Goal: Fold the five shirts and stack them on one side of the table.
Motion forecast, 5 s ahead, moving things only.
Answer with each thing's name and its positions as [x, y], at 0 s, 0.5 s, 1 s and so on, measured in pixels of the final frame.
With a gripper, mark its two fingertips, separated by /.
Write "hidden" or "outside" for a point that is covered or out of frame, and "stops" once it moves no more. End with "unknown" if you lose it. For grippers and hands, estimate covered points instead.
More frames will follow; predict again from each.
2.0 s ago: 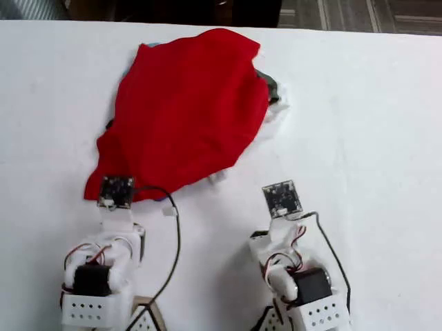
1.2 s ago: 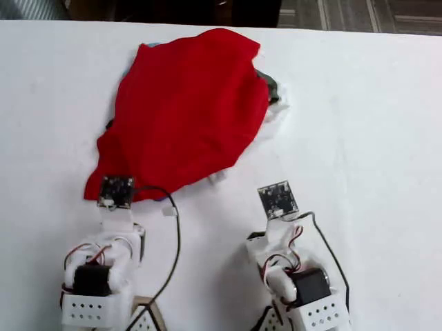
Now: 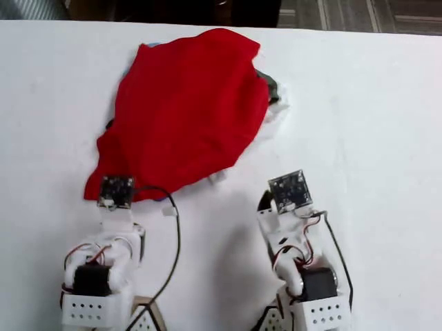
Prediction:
red shirt: [183, 114] [183, 114] [183, 114] [182, 115] [177, 116] [169, 113] [122, 143] [109, 139] [104, 149] [100, 154] [100, 154]
dark blue shirt: [159, 155] [159, 155] [159, 155] [159, 155] [157, 156] [147, 159] [121, 159] [107, 167] [106, 170] stops
left gripper: [123, 234]/[130, 234] [123, 234]/[130, 234] [123, 234]/[130, 234] [123, 234]/[130, 234] [123, 235]/[130, 235] [122, 236]/[128, 236] [123, 234]/[130, 234] [123, 234]/[130, 234] [123, 234]/[129, 234] [122, 234]/[129, 234] [100, 217]/[106, 221]
right gripper: [266, 192]/[274, 192] [256, 154]/[272, 152] [216, 145]/[235, 139] [186, 137]/[204, 128] [179, 134]/[186, 130] [115, 150]/[119, 144] [52, 205]/[56, 198] [29, 170]/[40, 143] [95, 112]/[116, 92] [202, 83]/[231, 70] [236, 101]/[262, 92]

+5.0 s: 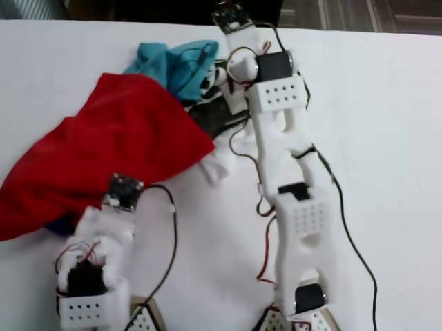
red shirt: [100, 154] [100, 154] [100, 154] [100, 158] [77, 179] [49, 205] [25, 223] [22, 213] [22, 215] [22, 215] [22, 223]
teal shirt: [172, 73] [172, 73] [172, 73] [171, 75] [122, 89] [61, 106] [12, 120] [13, 125] [13, 125] hidden [3, 112]
black shirt with white print: [224, 98] [224, 98] [224, 98] [224, 98] [183, 109] [130, 122] [89, 132] [90, 132] [90, 132] [81, 133] [29, 156]
dark blue shirt: [105, 172] [105, 172] [105, 172] [105, 172] [84, 179] [58, 187] [38, 193] [41, 194] [41, 194] hidden [43, 199]
left gripper: [100, 217]/[106, 221] [92, 165]/[102, 169] [106, 138]/[144, 141] [125, 122]/[164, 127] outside outside outside outside [101, 121]/[136, 131] [54, 123]/[61, 121] outside
right gripper: [236, 101]/[262, 92] [264, 153]/[290, 143] [275, 208]/[297, 200] [275, 226]/[296, 218] [275, 228]/[295, 220] stops

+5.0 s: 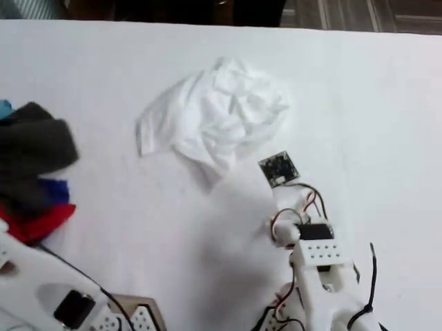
black shirt with white print: [29, 156] [24, 164] [28, 167] stops
white shirt with cartoon print: [215, 117] [215, 117] [215, 117] [215, 117] [215, 117] [215, 117] [215, 117] [215, 117] [205, 121] [171, 138] [152, 148]
left gripper: outside outside outside [68, 135]/[112, 135] [128, 136]/[168, 148] [137, 133]/[172, 144] [134, 141]/[161, 158] [140, 137]/[146, 140] [106, 125]/[112, 127] [69, 161]/[75, 164] [64, 186]/[71, 189]
right gripper: [275, 230]/[294, 222] [276, 219]/[296, 211] [277, 192]/[301, 185] [258, 130]/[285, 124] [251, 107]/[279, 102] [256, 105]/[280, 100] [258, 105]/[269, 103] [258, 109]/[265, 108] [258, 105]/[265, 104] [225, 107]/[232, 105] [190, 112]/[197, 108]

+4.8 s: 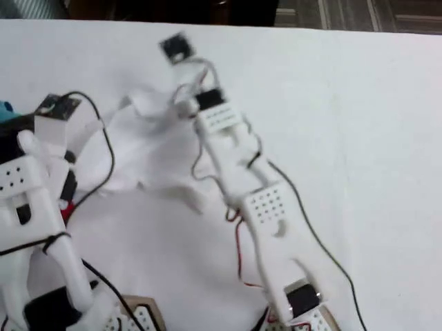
white shirt with cartoon print: [151, 148] [154, 148] [165, 141] [177, 148] [178, 175] [182, 181] [185, 188] stops
left gripper: [65, 187]/[71, 190] [64, 184]/[70, 187] [64, 178]/[71, 180] [72, 184]/[80, 188] [88, 197]/[100, 205] [109, 177]/[127, 187] [130, 156]/[154, 169] [137, 150]/[159, 161] [140, 151]/[155, 159] [148, 152]/[155, 156] [151, 158]/[158, 162]
right gripper: [184, 114]/[191, 111] [201, 108]/[207, 104] [236, 87]/[242, 84] [280, 101]/[286, 99] [293, 166]/[300, 165] [299, 182]/[306, 181] [306, 198]/[313, 197] [308, 203]/[315, 203] stops

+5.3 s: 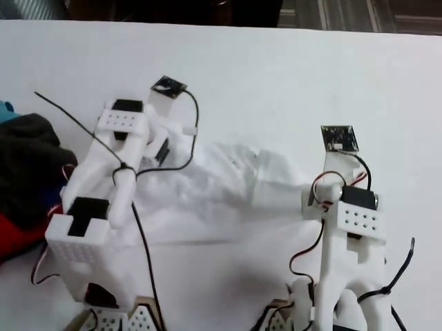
white shirt with cartoon print: [188, 191] [189, 183] [168, 179] [166, 185] [166, 186] [169, 185] [165, 184] [158, 184] [157, 186] [162, 165] [175, 126]
left gripper: [152, 162]/[159, 165] [146, 140]/[152, 143] [99, 148]/[106, 151] [87, 170]/[97, 174] [86, 170]/[93, 174] [86, 170]/[93, 174] [74, 177]/[81, 180] [56, 186]/[63, 189] [59, 183]/[65, 186] [72, 155]/[78, 157] [85, 117]/[92, 119]
right gripper: [308, 203]/[315, 203] [308, 201]/[318, 201] [282, 188]/[302, 186] [230, 202]/[250, 193] [213, 207]/[227, 197] [247, 180]/[257, 175] [260, 157]/[268, 155] [238, 157]/[251, 152] [227, 175]/[240, 170] [251, 145]/[257, 143] [285, 82]/[291, 81]

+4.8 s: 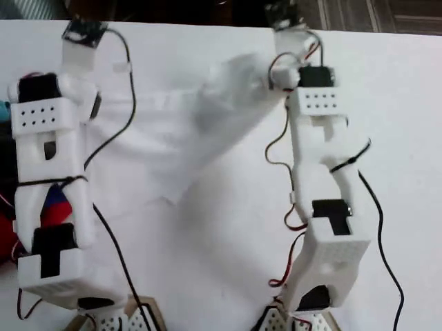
white shirt with cartoon print: [169, 132] [184, 116] [189, 156] [184, 166] [184, 166] [184, 166] [184, 166] [186, 170] stops
left gripper: [84, 120]/[90, 123] [88, 112]/[95, 114] [91, 189]/[99, 194] [88, 217]/[95, 222] [88, 218]/[95, 223] [89, 218]/[96, 223] [89, 219]/[96, 223] [90, 220]/[97, 226] [89, 219]/[96, 224] stops
right gripper: [276, 91]/[283, 90] [297, 68]/[304, 68] [291, 133]/[298, 133] [267, 189]/[275, 187] [265, 170]/[274, 168] [260, 172]/[270, 168] [255, 173]/[266, 169] [254, 230]/[265, 223] [270, 196]/[281, 192] [256, 189]/[269, 184] [249, 210]/[263, 204]

